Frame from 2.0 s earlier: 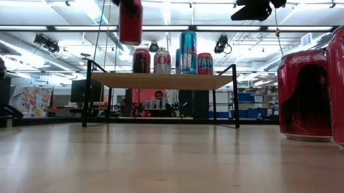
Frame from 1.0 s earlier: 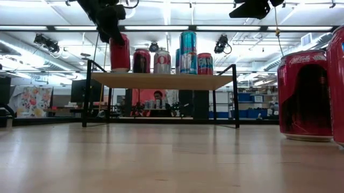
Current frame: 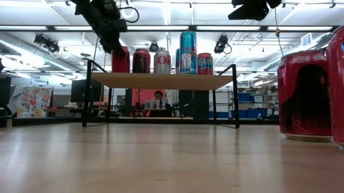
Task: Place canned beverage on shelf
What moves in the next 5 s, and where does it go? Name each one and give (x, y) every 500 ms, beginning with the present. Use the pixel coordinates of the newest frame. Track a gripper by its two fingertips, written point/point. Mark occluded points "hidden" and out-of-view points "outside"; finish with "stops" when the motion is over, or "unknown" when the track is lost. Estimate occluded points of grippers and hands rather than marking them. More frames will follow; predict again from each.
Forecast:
robot's left gripper: (125, 61)/(125, 57) (125, 61)/(126, 57) (124, 62)/(125, 58) (124, 62)/(126, 58) (125, 54)/(128, 49) (122, 51)/(129, 45) (126, 48)/(136, 42) (142, 36)/(146, 32) (151, 20)/(153, 8) (158, 7)/outside (170, 27)/(161, 13)
robot's right gripper: outside/(230, 11) outside/(230, 11) outside/(230, 11) outside/(230, 11) outside/(230, 11) outside/(230, 11) outside/(230, 11) outside/(230, 11) outside/(232, 15) (254, 13)/(246, 34) (329, 51)/(317, 61)

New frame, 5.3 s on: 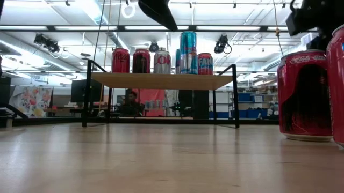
red Star Wars Coca-Cola can: (307, 95) (287, 96) (267, 96) (245, 97) (226, 98) (222, 99) (221, 99) (220, 98) (220, 98) (216, 97) (213, 98)
robot's left gripper: (176, 31)/(168, 18) (170, 33)/(162, 19) (177, 52)/(167, 43) (177, 57)/(165, 45) (170, 60)/(155, 46) (193, 60)/(188, 51) (205, 62)/(202, 49) (209, 84)/(207, 70) (207, 86)/(204, 72) (193, 92)/(191, 85) (191, 89)/(189, 83)
robot's right gripper: outside/(341, 78) (342, 94)/(320, 97) (299, 92)/(282, 94) (261, 94)/(247, 95) (240, 101)/(224, 98) (261, 99)/(243, 100) (266, 73)/(242, 85) (271, 52)/(243, 76) (268, 60)/(243, 79) (253, 68)/(235, 81) (265, 61)/(243, 75)

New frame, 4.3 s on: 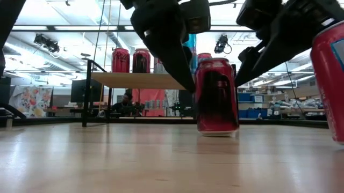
red Star Wars Coca-Cola can: (217, 97) (214, 98) (213, 98) (213, 98) (213, 98) (213, 98) (206, 88) (190, 64) (175, 49) (161, 47) (148, 45)
red can with blue label: (333, 82) (339, 83) (342, 84) stops
robot's left gripper: (194, 92)/(188, 83) (193, 92)/(190, 86) (196, 67)/(197, 57) (214, 60)/(219, 47) (218, 72)/(224, 59) (217, 86)/(222, 79) (212, 83)/(215, 76) (197, 65)/(197, 55) (177, 38)/(173, 25) (163, 20)/(160, 5) (152, 35)/(153, 28)
robot's right gripper: (255, 67)/(236, 80) (263, 64)/(241, 78) (266, 52)/(245, 63) (268, 41)/(251, 52) (272, 35)/(254, 47) (272, 32)/(255, 45) (265, 13)/(249, 29) outside/(240, 5) outside outside outside

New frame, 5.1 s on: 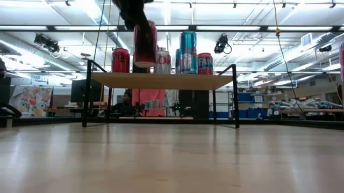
red Star Wars Coca-Cola can: (145, 45) (144, 48) (143, 52) stops
robot's left gripper: (151, 40)/(151, 33) (146, 48)/(146, 41) (148, 52)/(147, 45) (146, 56)/(146, 48) (149, 44)/(149, 38) (162, 15)/(160, 4) (167, 0)/outside (198, 11)/outside outside outside outside

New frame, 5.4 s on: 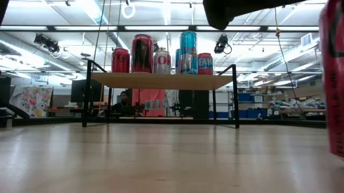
red Coke Zero can: (339, 78) (326, 82) (318, 82) (313, 82) (314, 84) (286, 68) (224, 37) (184, 26) (154, 20) (125, 14) (116, 30)
robot's left gripper: outside (292, 34)/outside (298, 34)/outside (309, 49)/outside (315, 49)/outside (296, 36)/outside (230, 20)/outside outside outside (133, 7)/outside (116, 27)/(117, 22)
robot's right gripper: outside outside outside outside/(316, 0) outside outside outside outside (233, 9)/(233, 15) (228, 0)/(227, 8) (228, 2)/(223, 10)

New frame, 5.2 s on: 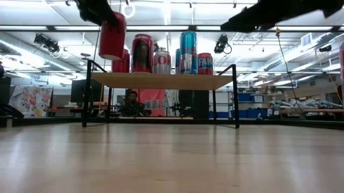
red Coke Zero can: (113, 36) (116, 44) (117, 53) (118, 56) (118, 56) (118, 55) (118, 55) (114, 53) stops
robot's left gripper: (116, 30)/(120, 26) (119, 39)/(123, 34) (120, 49)/(125, 43) (120, 54)/(125, 47) (117, 56)/(123, 48) (117, 56)/(122, 49) (116, 56)/(120, 50) (113, 54)/(117, 47) (112, 51)/(117, 41) (119, 31)/(122, 20) (131, 7)/outside
robot's right gripper: (229, 14)/(222, 22) (230, 16)/(221, 26) (227, 29)/(217, 38) (228, 27)/(218, 37) (228, 27)/(218, 37) (228, 27)/(218, 37) (230, 26)/(219, 36) (230, 26)/(219, 36) (231, 27)/(219, 37) (231, 28)/(219, 38) (231, 43)/(224, 51)

